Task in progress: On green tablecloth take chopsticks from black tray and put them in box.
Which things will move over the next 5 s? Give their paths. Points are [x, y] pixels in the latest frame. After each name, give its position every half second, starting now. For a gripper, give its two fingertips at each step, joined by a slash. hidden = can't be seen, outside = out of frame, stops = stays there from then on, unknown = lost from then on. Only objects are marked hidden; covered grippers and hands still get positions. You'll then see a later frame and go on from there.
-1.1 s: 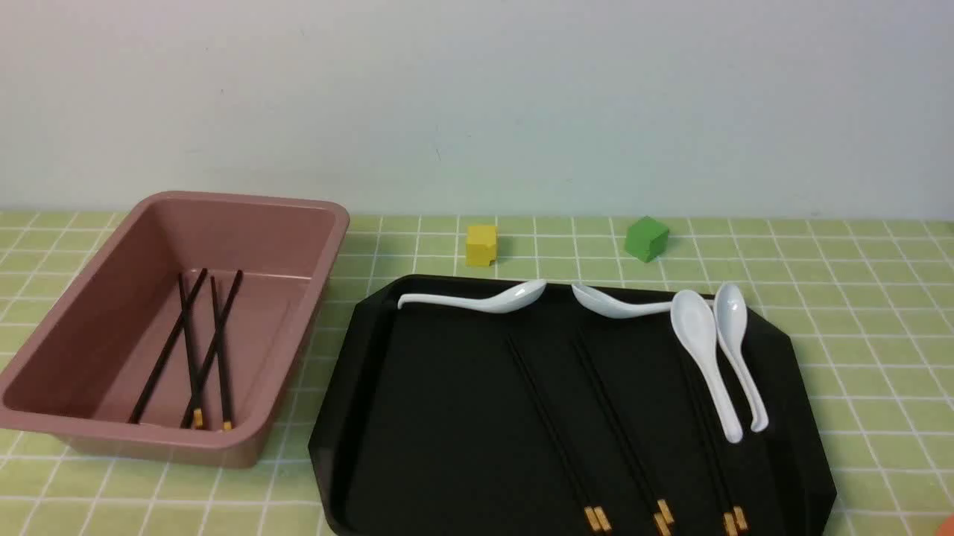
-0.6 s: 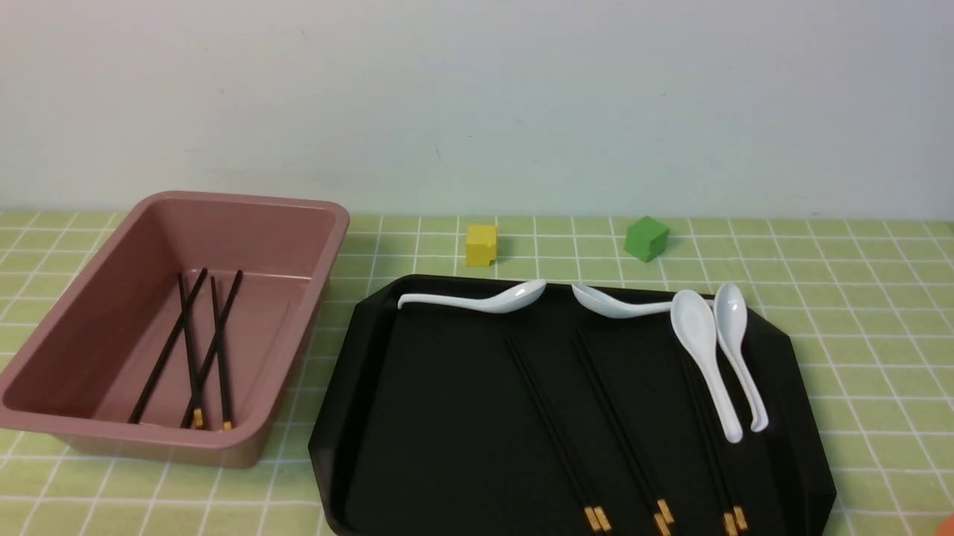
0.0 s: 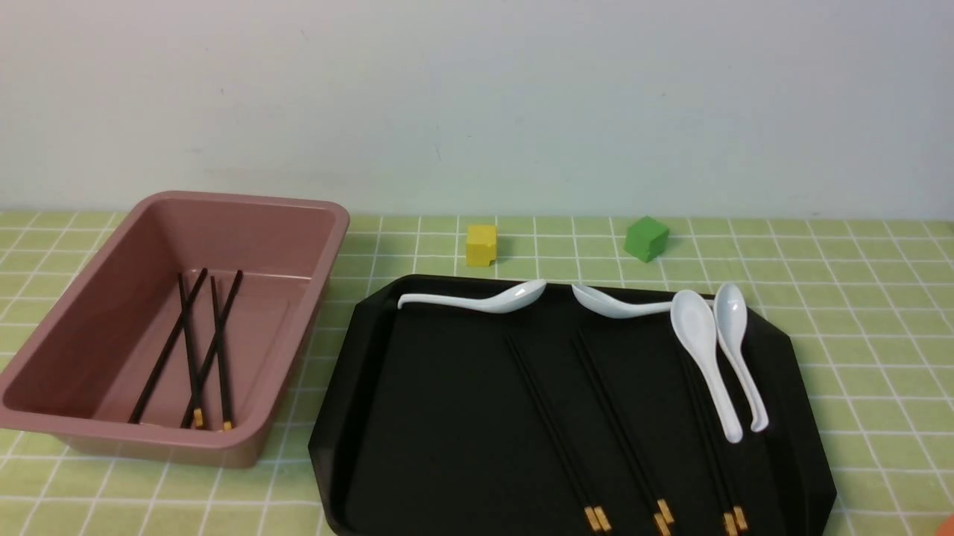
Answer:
pair of black chopsticks with gold ends: [555, 433] [555, 433] [555, 433] [555, 433] [555, 433] [555, 433] [555, 433] [560, 434] [503, 366] [355, 192] [176, 208]
robot's right gripper: outside outside outside outside outside [682, 489]/[694, 485] [580, 451]/[616, 434] [575, 498]/[612, 482] [597, 508]/[612, 502] [454, 296]/[471, 293] [146, 275]/[166, 272]

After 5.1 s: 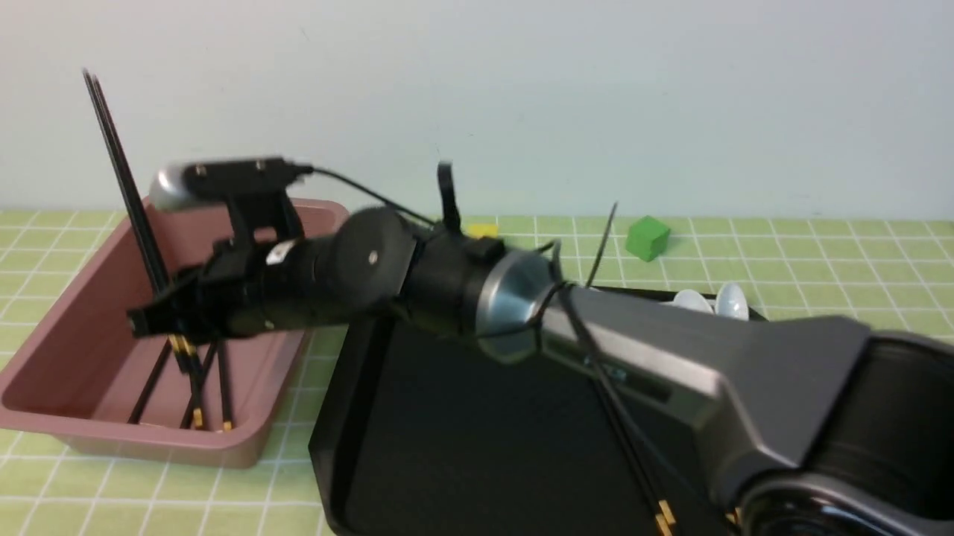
pair of black chopsticks with gold ends: [139, 220] [216, 344] stops
robot's right gripper: [160, 310]/[184, 304] [238, 262]/[244, 260] [819, 46]/[820, 45] outside outside outside outside outside stops

